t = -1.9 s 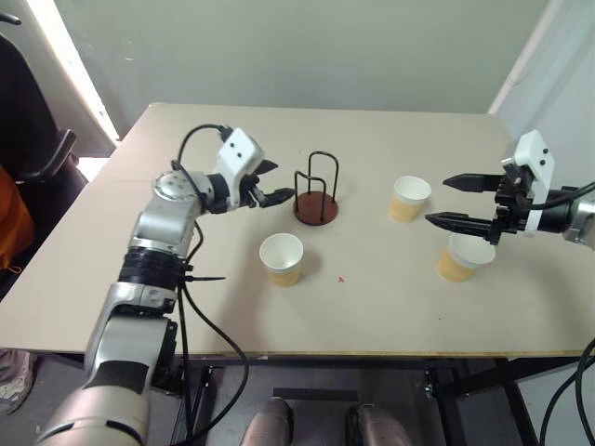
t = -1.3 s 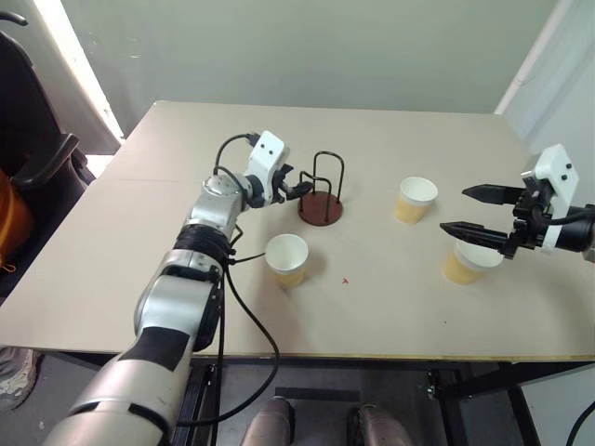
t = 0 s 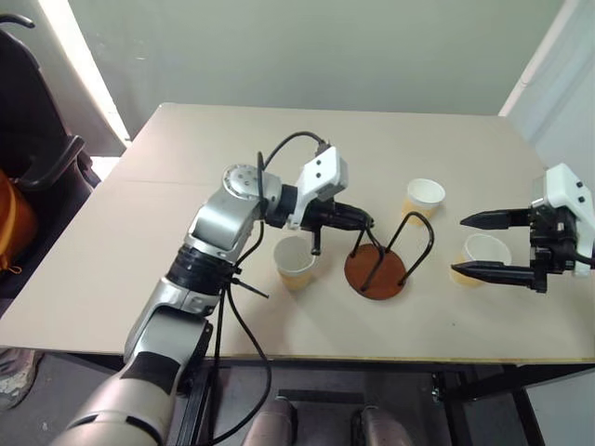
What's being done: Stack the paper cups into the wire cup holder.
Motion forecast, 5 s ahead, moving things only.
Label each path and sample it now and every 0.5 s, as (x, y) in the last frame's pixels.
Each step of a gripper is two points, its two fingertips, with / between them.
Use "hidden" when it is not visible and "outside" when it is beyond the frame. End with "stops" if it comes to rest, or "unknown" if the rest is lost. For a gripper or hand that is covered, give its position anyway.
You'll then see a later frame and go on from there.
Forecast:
wire cup holder with wooden base: (386, 258) (372, 275) (367, 279) (363, 282) stops
yellow and white paper cup: (471, 256) (471, 256) (471, 256) (471, 256) (471, 256) (464, 239) (425, 154) (388, 223) (364, 262) (364, 273) (364, 273)
left gripper: (371, 226)/(373, 221) (346, 237)/(349, 223) (324, 235)/(329, 209) (304, 239)/(311, 191) (309, 246)/(315, 191) (310, 248)/(314, 191) (306, 247)/(308, 194) (302, 258)/(303, 205) (301, 256)/(300, 203) (322, 192)/(303, 150) (314, 200)/(294, 160)
right gripper: (451, 267)/(460, 222) (457, 274)/(467, 231) (466, 279)/(477, 239) (475, 282)/(486, 242) (468, 279)/(477, 252) (460, 258)/(468, 244) (434, 178)/(448, 161) (400, 241)/(404, 227) (397, 260)/(384, 242) (399, 204)/(395, 159) (405, 222)/(405, 188)

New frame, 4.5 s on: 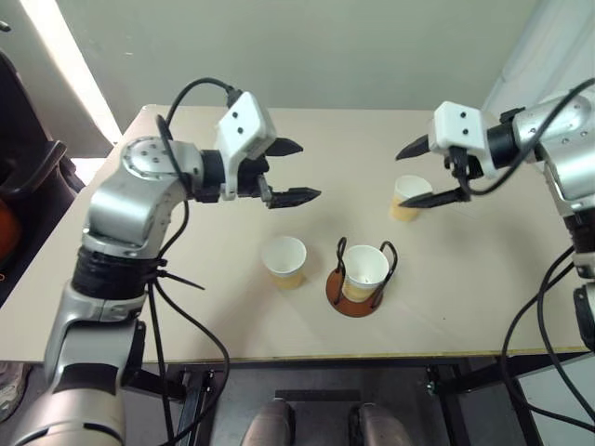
yellow and white paper cup: (413, 199) (413, 199) (413, 201) (406, 202) (391, 218) (375, 235) (368, 258) (365, 268) stops
yellow and white paper cup: (284, 262) (284, 262) (284, 262) (284, 262) (284, 262) (284, 262) (284, 262) (284, 262) (284, 262) (282, 251) (326, 194)
left gripper: (322, 192)/(303, 150) (314, 200)/(294, 160) (308, 204)/(289, 164) (299, 217)/(284, 174) (287, 248)/(280, 200) (275, 279)/(276, 226) (272, 277)/(273, 226) (277, 261)/(278, 217) (284, 254)/(285, 228) (290, 238)/(288, 226) (333, 172)/(332, 158)
right gripper: (399, 204)/(395, 159) (405, 222)/(405, 188) (408, 221)/(411, 203) (404, 215)/(408, 205) (393, 235)/(397, 223) (382, 254)/(386, 241) (388, 273)/(369, 238) (359, 255)/(348, 207) (337, 236)/(344, 189) (367, 241)/(376, 196) (451, 241)/(456, 193)

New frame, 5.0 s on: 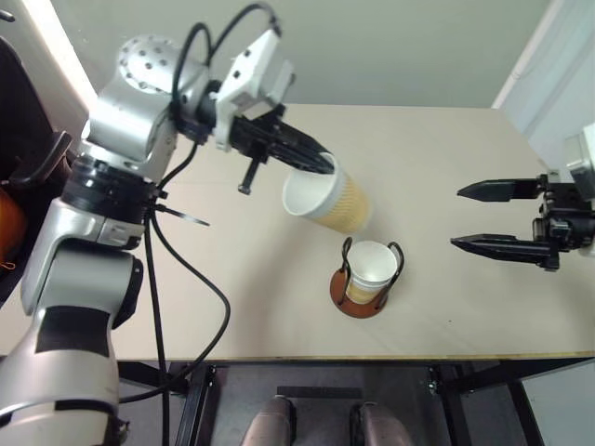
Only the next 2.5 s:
yellow and white paper cup: (326, 194) (358, 237) (364, 242) (375, 252) (379, 264) (379, 264)
left gripper: (333, 172)/(332, 158) (377, 220)/(378, 209) (383, 228)/(385, 217) (383, 245)/(398, 229) (388, 230)/(411, 199) (237, 216)/(240, 186)
right gripper: (451, 241)/(456, 193) (454, 246)/(464, 199) (454, 254)/(468, 205) (456, 257)/(471, 210) (453, 256)/(467, 208) (484, 243)/(498, 204)

